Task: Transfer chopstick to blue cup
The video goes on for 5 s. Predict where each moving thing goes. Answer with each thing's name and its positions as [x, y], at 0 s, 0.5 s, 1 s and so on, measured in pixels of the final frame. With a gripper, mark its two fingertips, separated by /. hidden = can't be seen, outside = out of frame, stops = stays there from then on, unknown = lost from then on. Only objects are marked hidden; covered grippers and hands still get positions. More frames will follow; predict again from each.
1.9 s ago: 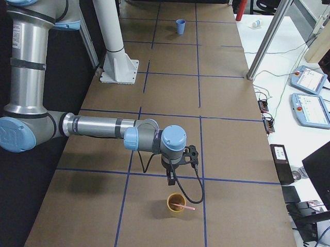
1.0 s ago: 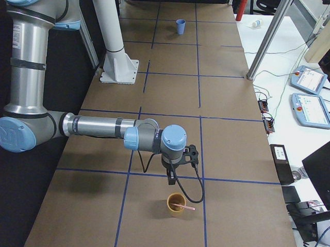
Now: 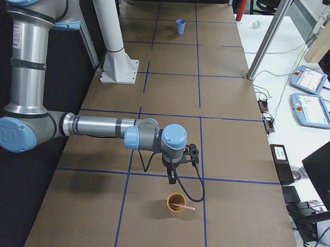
blue cup: [180, 27] [180, 27] [180, 27] [180, 27] [182, 27] [186, 32] [190, 44] [187, 56] [184, 67] stops
robot's left gripper: [187, 1]/[186, 5] [185, 11]/[185, 15] [182, 17]/[182, 21] [182, 20]/[181, 23] [182, 22]/[182, 22] [187, 23]/[187, 23] [190, 40]/[190, 41] [188, 56]/[188, 56] [184, 62]/[184, 62] [184, 62]/[184, 63] [187, 52]/[187, 58]

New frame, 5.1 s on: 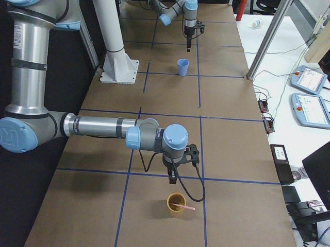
pink chopstick: [183, 206] [183, 206] [183, 206] [183, 206] [183, 206] [183, 205] [184, 204] [186, 198] [188, 185] [191, 161] [191, 126]
robot's left gripper: [188, 49]/[188, 55] [197, 24]/[195, 29] [194, 6]/[192, 11] outside/[190, 5] outside/[190, 4] outside/[190, 4] outside/[190, 4] outside/[190, 4] outside/[190, 4] outside/[188, 5] outside/[184, 2]
robot's right gripper: [169, 161]/[171, 179] [167, 164]/[169, 183] [173, 176]/[172, 197] [186, 193]/[183, 215] [192, 198]/[189, 218] [191, 199]/[190, 212] [192, 203]/[192, 205] [199, 197]/[199, 199] [199, 179]/[199, 181] [203, 151]/[203, 153] [203, 121]/[203, 122]

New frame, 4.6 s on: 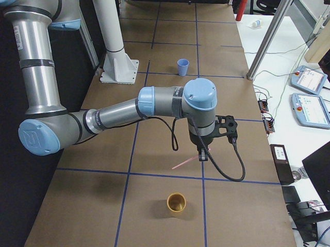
pink chopstick: [191, 159] [191, 122] [190, 85] [193, 64] [192, 61] [192, 58] [191, 59] [188, 62] [188, 63] hidden hidden
robot's left gripper: outside/[188, 5] outside/[183, 2] outside/[177, 1] stops
robot's right gripper: [203, 148]/[203, 150] [203, 118]/[203, 119] [199, 85]/[199, 86] [200, 59]/[200, 59] [206, 51]/[205, 52] [202, 53]/[201, 54] [198, 56]/[197, 57] [196, 59]/[195, 60] [198, 56]/[195, 61] [207, 61]/[204, 70] [213, 89]/[215, 100]

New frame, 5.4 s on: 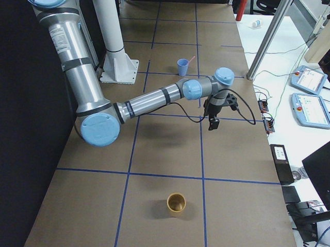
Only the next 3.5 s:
robot's right gripper: [205, 117]/[210, 130] [183, 147]/[186, 164] [168, 157]/[169, 175] stops

